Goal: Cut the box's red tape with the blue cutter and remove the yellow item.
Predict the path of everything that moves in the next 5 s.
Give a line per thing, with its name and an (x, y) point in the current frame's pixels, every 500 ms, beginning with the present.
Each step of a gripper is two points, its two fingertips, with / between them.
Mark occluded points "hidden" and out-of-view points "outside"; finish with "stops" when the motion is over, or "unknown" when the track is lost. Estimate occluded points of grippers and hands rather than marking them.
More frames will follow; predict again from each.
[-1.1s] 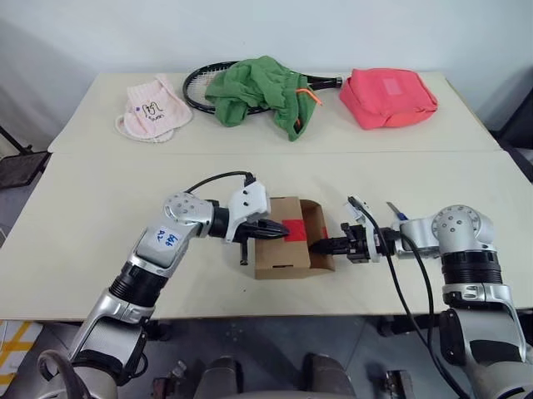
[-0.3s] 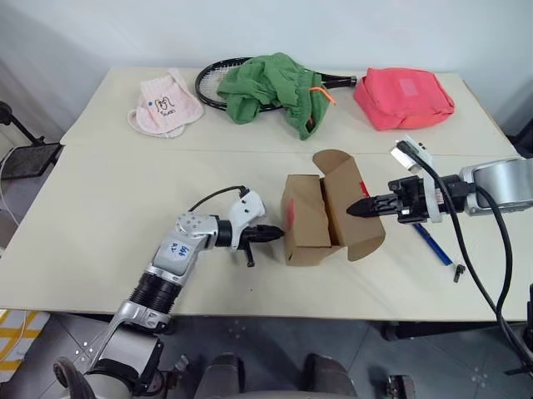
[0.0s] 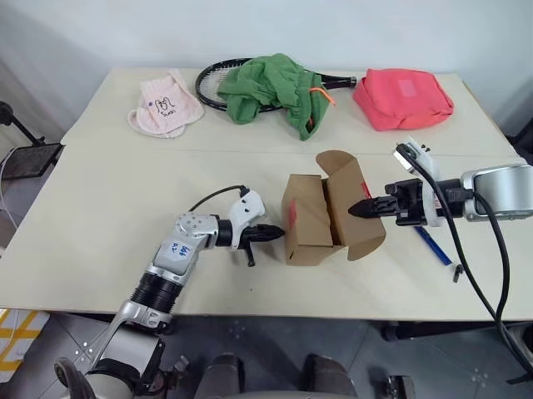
cardboard box with red tape: (330, 211) (324, 210) (318, 215) (316, 216) (318, 213) (322, 214) (326, 217) (331, 219) stops
yellow plush toy: hidden hidden (303, 224) (304, 222) (302, 221) (305, 220) (310, 219) (314, 219) (310, 219) (302, 219) (293, 220)
left gripper: (285, 231)/(283, 234) (281, 234)/(280, 236) (277, 203)/(276, 206) (288, 205)/(286, 208) (287, 212)/(285, 215) (287, 213)/(285, 217) (289, 214)/(287, 217) (291, 214)/(289, 218) (285, 223)/(284, 226) (277, 229)/(275, 232) (269, 235)/(267, 238)
right gripper: (348, 211)/(351, 209) (339, 204)/(342, 204) (343, 209)/(346, 208) (345, 210)/(349, 208) (350, 209)/(354, 207) (356, 210)/(360, 208) (361, 212)/(365, 210) (366, 214)/(371, 212) (366, 212)/(370, 211) (365, 214)/(376, 208) (365, 217)/(385, 205)

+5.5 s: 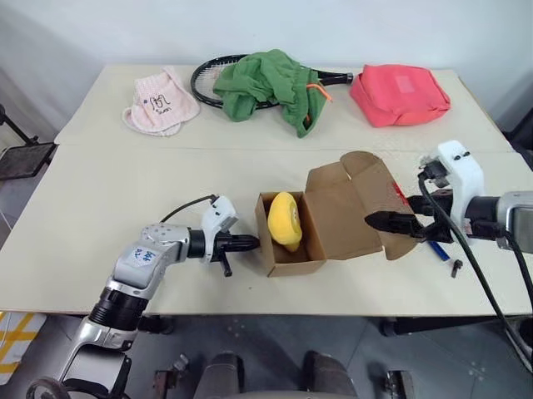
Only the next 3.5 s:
cardboard box with red tape: (335, 216) (334, 215) (334, 214) (338, 213) (357, 225) (360, 248) (361, 255) (363, 256)
yellow plush toy: (285, 221) (281, 223) (281, 224) (284, 224) (306, 222) (227, 182) (176, 199) (140, 232)
left gripper: (261, 241)/(259, 244) (261, 240)/(262, 231) (267, 243)/(272, 218) (276, 240)/(283, 208) (299, 221)/(300, 205) (215, 185)/(213, 179) (149, 218)/(141, 206) (95, 268)/(79, 249)
right gripper: (364, 219)/(393, 202) (372, 227)/(395, 194) (375, 241)/(391, 192) (376, 254)/(389, 192) (382, 248)/(398, 191) (365, 230)/(383, 176) (365, 242)/(381, 192) (371, 262)/(384, 217)

